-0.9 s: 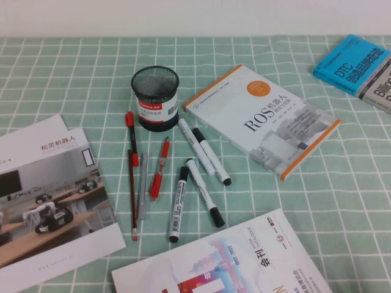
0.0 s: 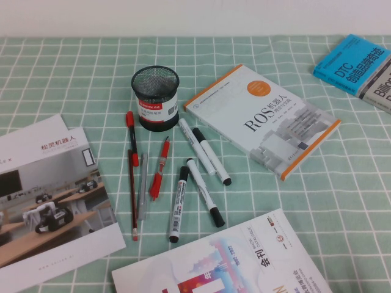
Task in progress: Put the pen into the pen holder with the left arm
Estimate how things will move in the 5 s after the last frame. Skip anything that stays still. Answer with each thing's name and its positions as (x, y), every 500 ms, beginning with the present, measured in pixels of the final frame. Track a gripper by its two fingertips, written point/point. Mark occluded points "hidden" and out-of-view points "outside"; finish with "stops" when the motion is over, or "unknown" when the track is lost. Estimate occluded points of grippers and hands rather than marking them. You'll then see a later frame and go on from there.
red and black pencil: (133, 195) (133, 195) (133, 195) (133, 195) (133, 195) (133, 195) (133, 195) (130, 196) (128, 196) (123, 186) (118, 119)
robot's left gripper: outside outside outside (77, 171)/(77, 171) (133, 167)/(133, 167) (123, 170)/(137, 170) (124, 173)/(140, 172) (121, 180)/(137, 179) (129, 179)/(131, 179) (129, 171)/(130, 171) (120, 95)/(121, 95)

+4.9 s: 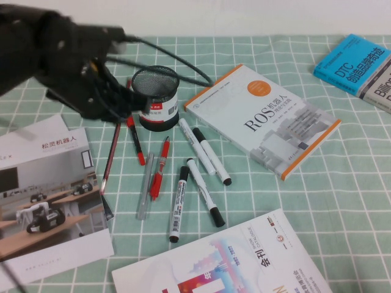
red and black pencil: (115, 137) (129, 47) (134, 52) (138, 57) (152, 71) (161, 71) stops
robot's left gripper: (120, 116)/(121, 117) (126, 32)/(128, 32) (131, 10)/(133, 10) (135, 40)/(137, 41) (131, 52)/(143, 53) (114, 12)/(121, 13) (41, 34)/(41, 34) outside outside outside outside

